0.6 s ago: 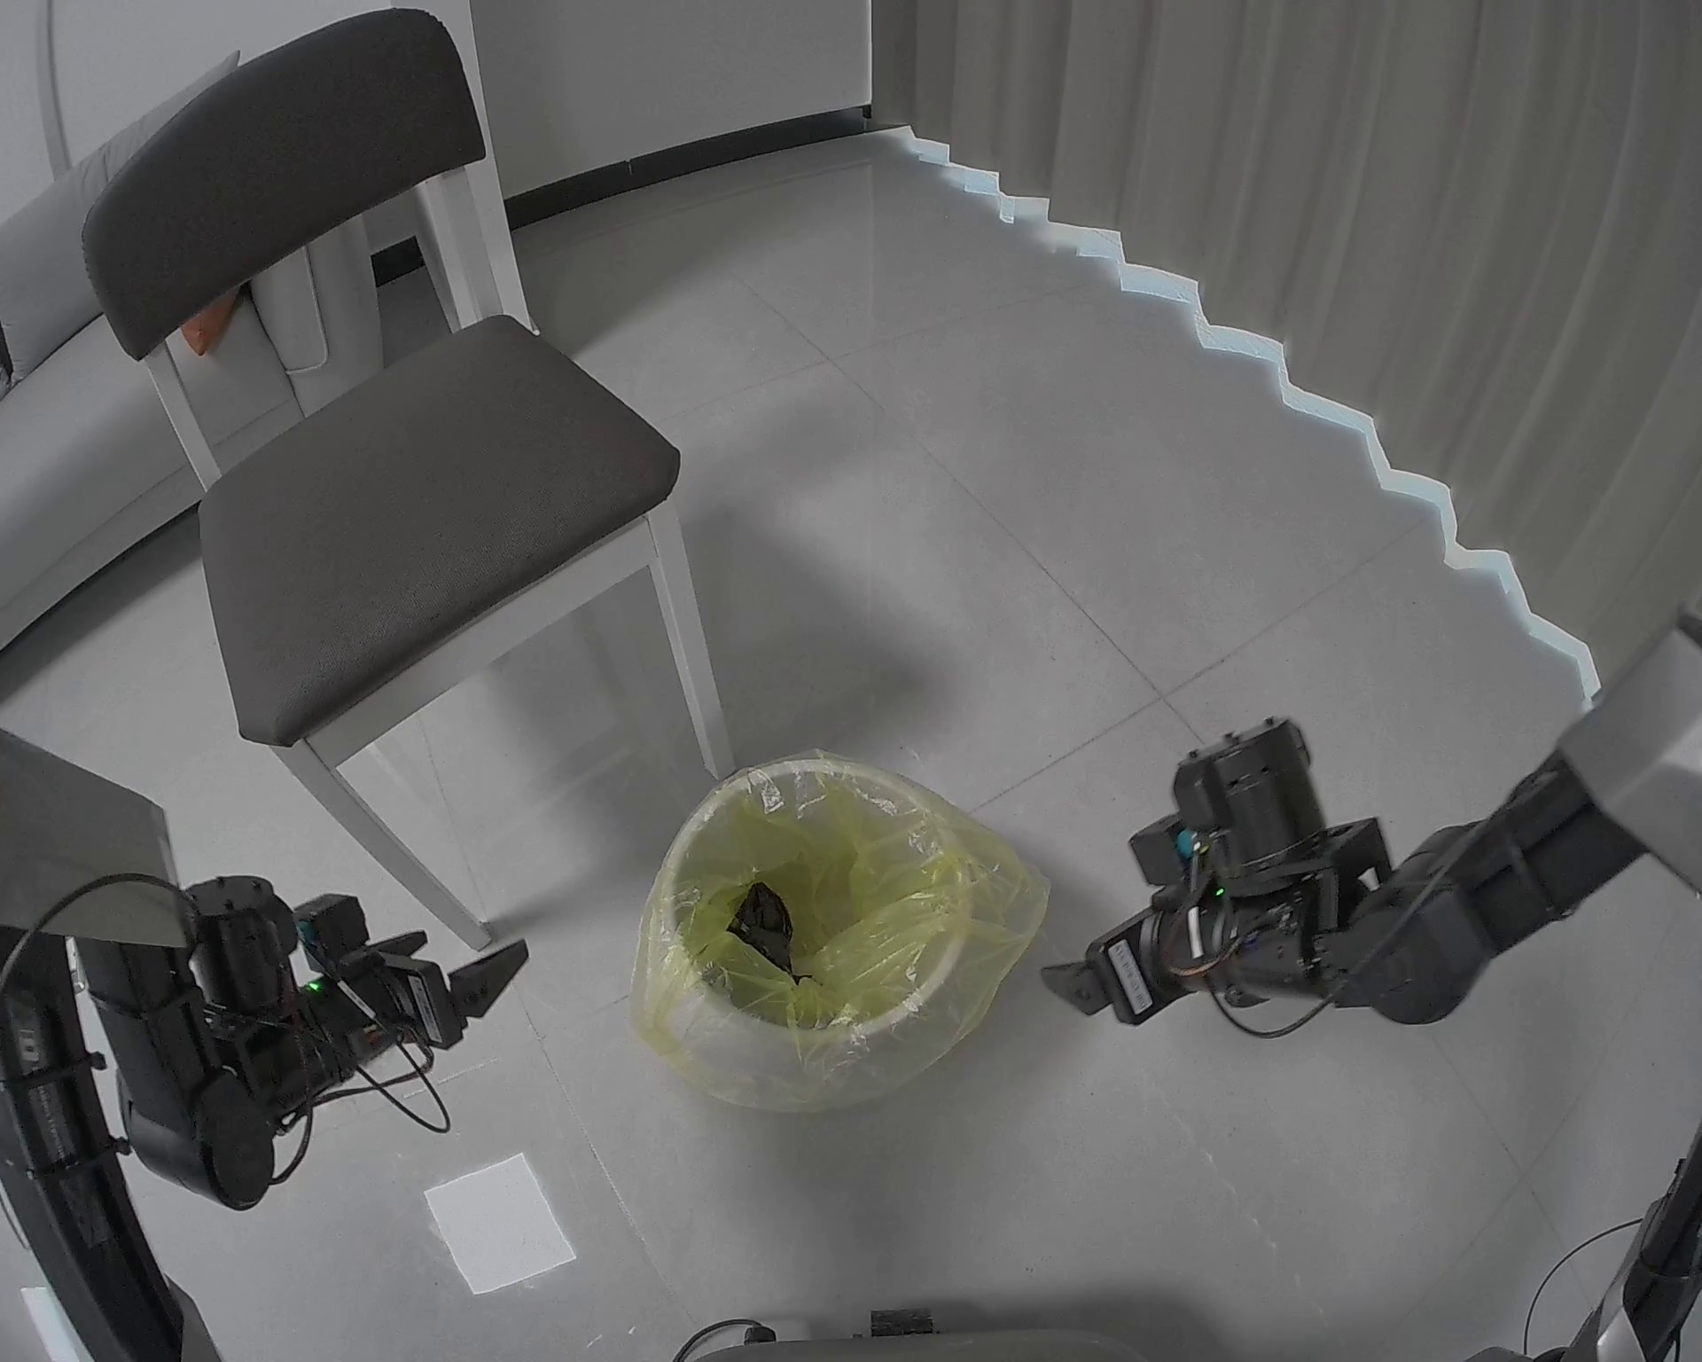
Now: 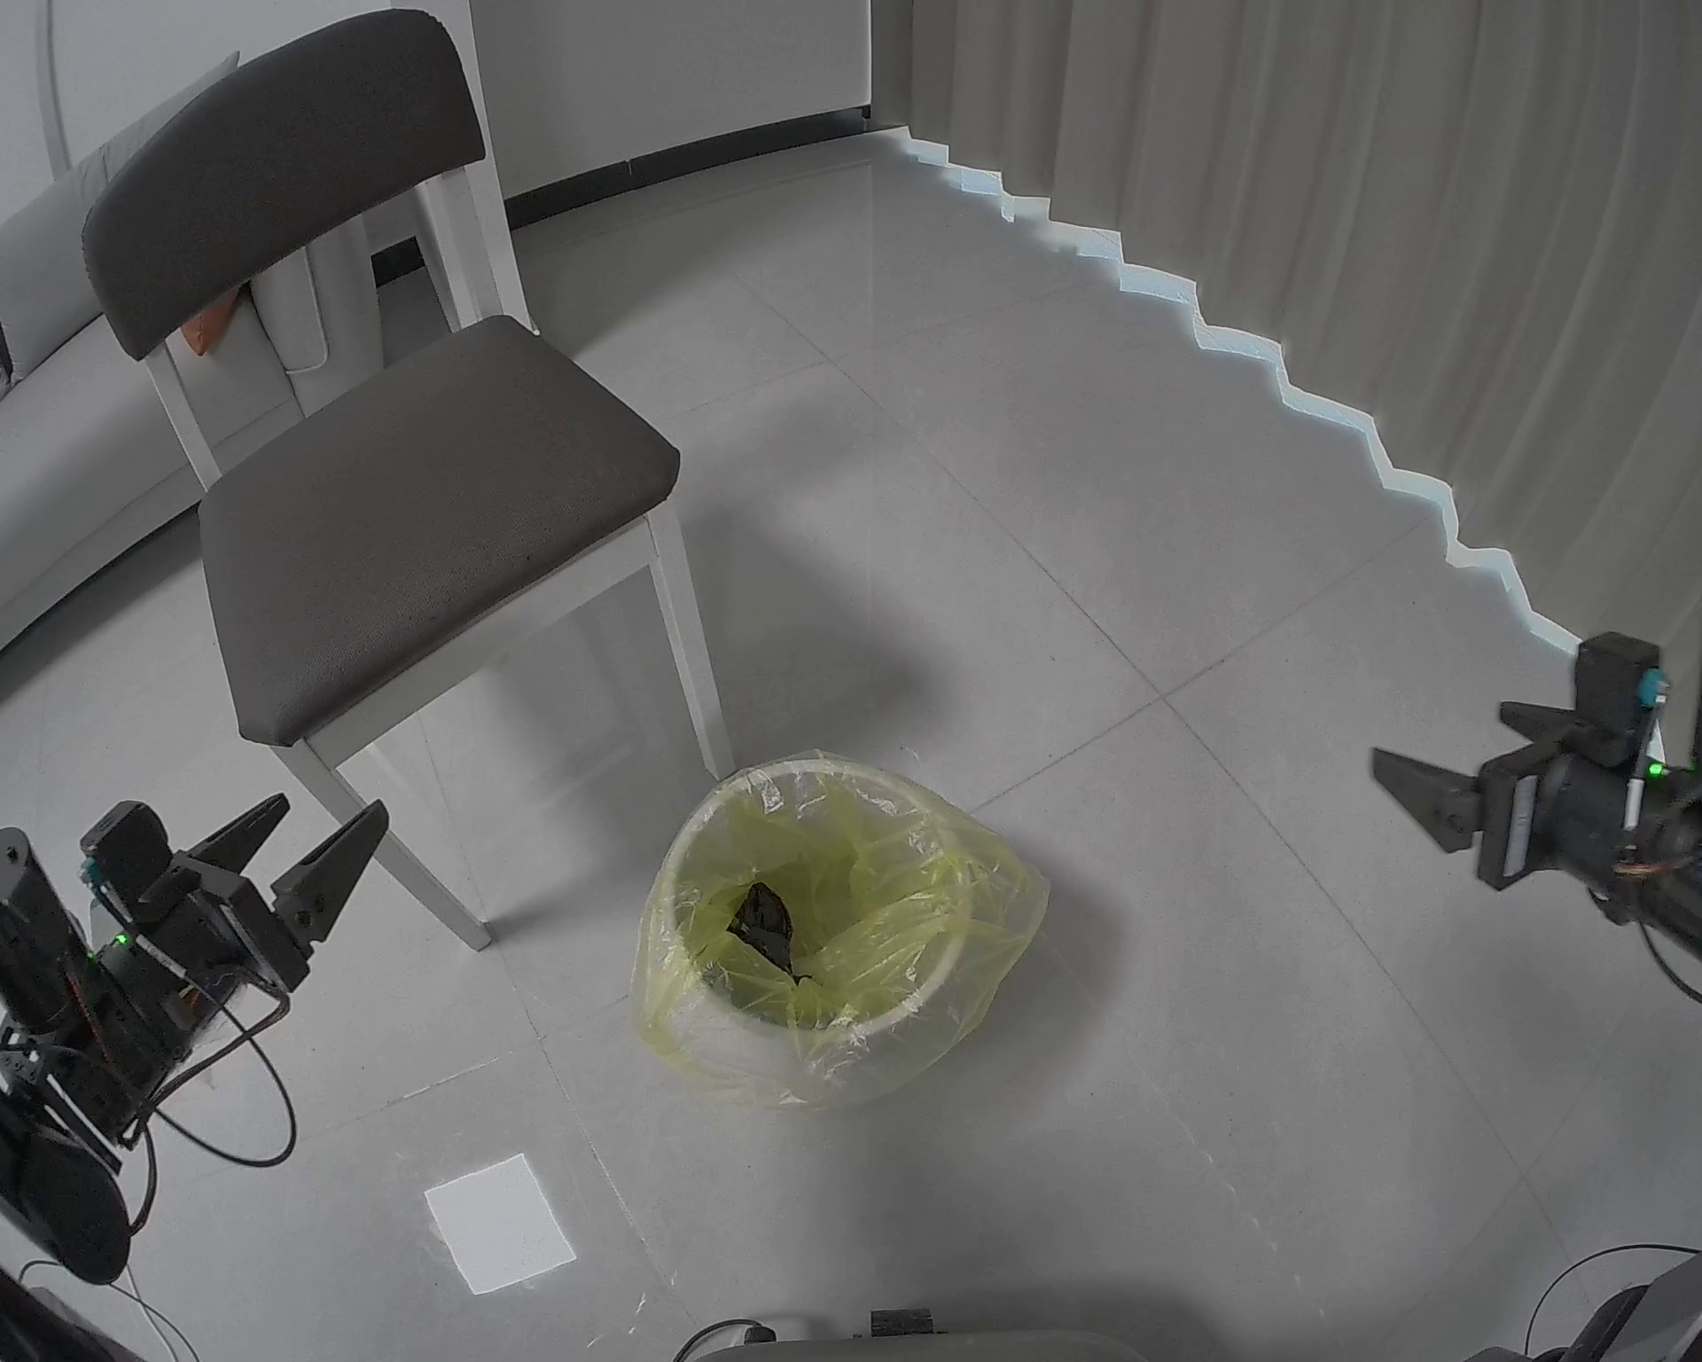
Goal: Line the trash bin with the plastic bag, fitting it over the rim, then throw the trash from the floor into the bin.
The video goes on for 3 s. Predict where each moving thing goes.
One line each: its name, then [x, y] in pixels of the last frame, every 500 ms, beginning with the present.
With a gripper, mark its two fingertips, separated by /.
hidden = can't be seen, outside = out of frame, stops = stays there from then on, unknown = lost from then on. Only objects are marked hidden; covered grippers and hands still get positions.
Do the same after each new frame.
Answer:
robot's left gripper: [290, 811]/[386, 827] [203, 897]/[288, 936] [178, 1117]/[264, 1199] [110, 1113]/[229, 1209] [92, 1143]/[215, 1195] stops
robot's right gripper: [1379, 757]/[1502, 716] [1672, 798]/outside [1673, 1014]/outside [1598, 1147]/[1690, 1075] [1640, 1106]/outside [1610, 1140]/[1700, 1062] [1640, 1106]/outside

